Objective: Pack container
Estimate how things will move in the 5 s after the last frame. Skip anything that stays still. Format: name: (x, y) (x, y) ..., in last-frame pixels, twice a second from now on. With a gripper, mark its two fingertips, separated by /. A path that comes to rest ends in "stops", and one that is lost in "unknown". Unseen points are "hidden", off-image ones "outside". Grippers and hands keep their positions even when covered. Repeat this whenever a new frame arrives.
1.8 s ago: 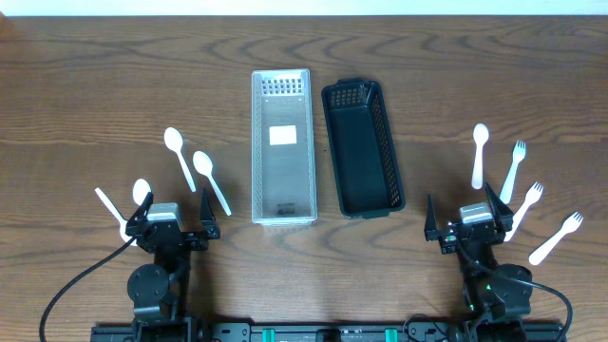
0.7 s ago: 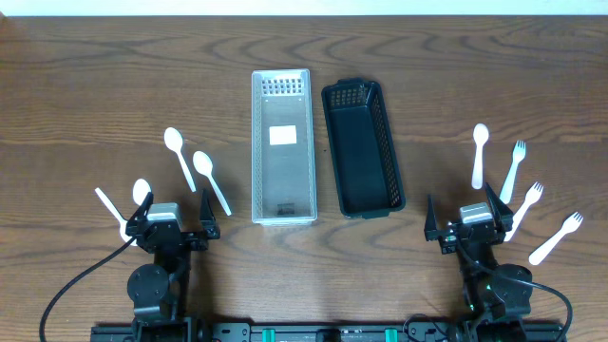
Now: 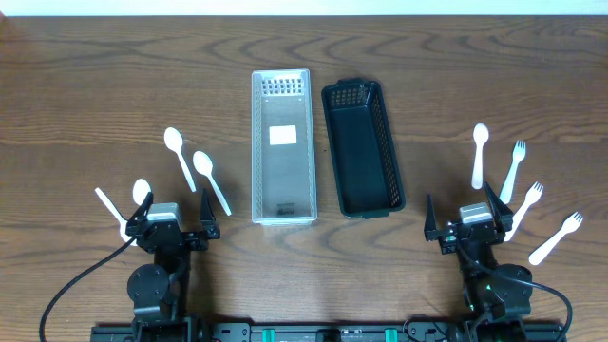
black plastic basket: (363, 148) (363, 148) (363, 148) (363, 148) (359, 149) (352, 151) (346, 152) (341, 153) stops
robot's left gripper: (154, 194)/(204, 191) (160, 198)/(208, 194) (144, 147)/(196, 136) (204, 147)/(220, 142) (246, 167)/(250, 166) (265, 177)/(269, 177) (251, 170)/(255, 170) (230, 152)/(238, 152) (189, 166)/(233, 165) (181, 178)/(227, 176) (183, 177)/(229, 176)
robot's right gripper: (428, 196)/(482, 185) (425, 195)/(474, 189) (430, 146)/(481, 146) (433, 143)/(433, 143) (399, 162)/(399, 162) (390, 166)/(390, 166) (381, 170)/(382, 170) (373, 173)/(379, 173) (443, 107)/(480, 115) (470, 121)/(506, 133) (469, 130)/(506, 140)

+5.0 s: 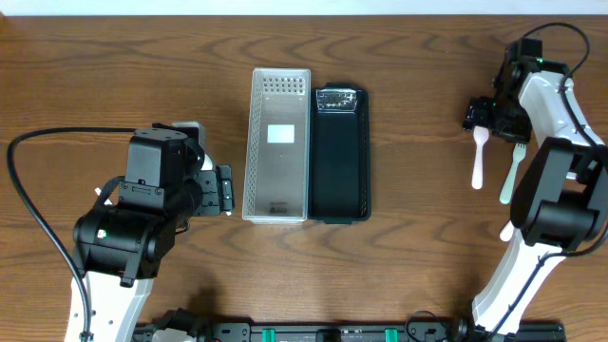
white plastic spoon: (479, 156) (479, 156) (478, 156) (477, 156) (470, 154) (393, 139) (351, 162) (345, 168) stops
robot's right gripper: (469, 130)/(506, 140) (463, 134)/(497, 142) (467, 133)/(486, 138) (471, 133)/(484, 136) (467, 135)/(480, 138) (381, 93)/(395, 94) (330, 138)/(343, 138) (350, 102)/(386, 101) (523, 107)/(563, 132) (515, 140)/(552, 162) (502, 147)/(533, 164)

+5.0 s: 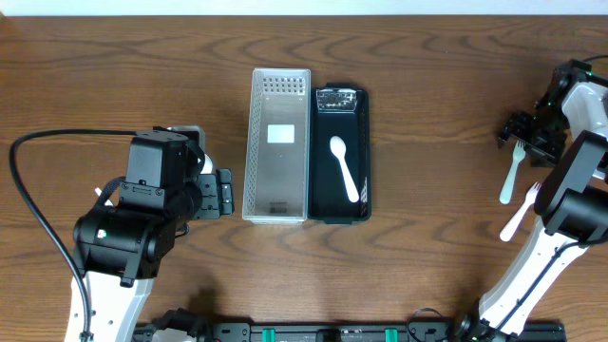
mint green plastic fork: (513, 172) (512, 172) (507, 172) (434, 133) (386, 141) (348, 162) (333, 171) stops
robot's right gripper: (502, 147)/(533, 164) (509, 152)/(523, 160) (510, 155)/(519, 159) (438, 100)/(448, 102) (330, 135)/(339, 134) (325, 142)/(352, 139) (493, 83)/(529, 105) (537, 151)/(565, 179) (517, 173)/(543, 197) (517, 179)/(544, 203) (524, 188)/(537, 199)

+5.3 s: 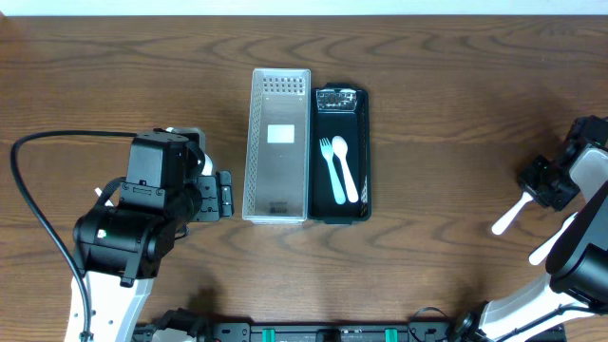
white plastic fork: (517, 208) (473, 172) (420, 169) (362, 177) (346, 180) stops
robot's right gripper: (528, 191)/(534, 196) (488, 163)/(496, 167) (352, 117)/(362, 117) (322, 151)/(343, 149) (377, 95)/(402, 100) (568, 122)/(591, 147) (566, 187)/(588, 219) (567, 203)/(592, 243) (560, 209)/(583, 245) (563, 213)/(583, 243) (569, 223)/(577, 234)

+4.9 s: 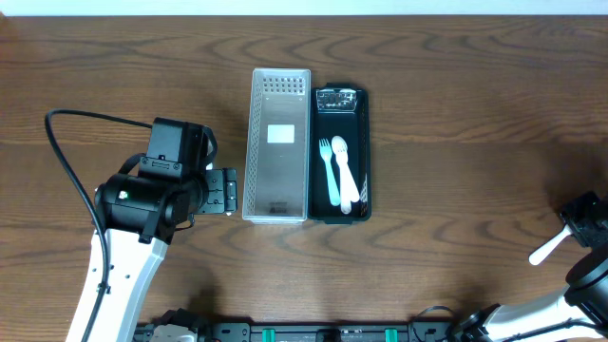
white plastic fork: (344, 180) (344, 180) (344, 180) (344, 180) (344, 180) (344, 180) (342, 180) (339, 180) (337, 180) stops
white plastic fork: (557, 240) (540, 229) (469, 174) (378, 167) (377, 167) stops
robot's right gripper: (569, 222)/(577, 235) (550, 213)/(556, 221) (456, 96)/(468, 101) (355, 117)/(366, 117) (367, 117)/(380, 118) (401, 123)/(418, 128) (382, 146)/(397, 149) (377, 156)/(391, 159) (370, 157)/(385, 160) (368, 164)/(383, 167) (368, 165)/(375, 167)

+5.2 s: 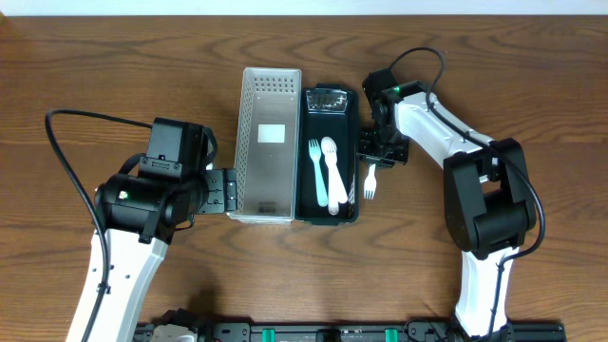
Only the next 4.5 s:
white plastic spoon: (334, 170) (334, 170) (334, 170) (334, 170) (336, 171) (337, 171) (337, 171) (337, 171) (337, 171) (348, 171)
white plastic fork: (372, 166) (374, 167) (378, 160) (361, 123) (321, 132) (311, 143) (309, 146) (309, 146) (309, 146) (318, 147)
robot's left gripper: (185, 188)/(230, 187) (185, 188)/(230, 187) (185, 188)/(230, 187) (185, 188)/(230, 187) (185, 188)/(230, 187) (185, 186)/(230, 184) (172, 157)/(217, 152) (190, 143)/(195, 141) (222, 146)/(223, 146) (246, 150)/(247, 150)
robot's right gripper: (370, 166)/(374, 167) (370, 166)/(374, 167) (383, 167)/(386, 167) (351, 116)/(356, 116) (330, 143)/(334, 143) (319, 111)/(348, 109) (481, 53)/(525, 70) (545, 72)/(586, 95) stops

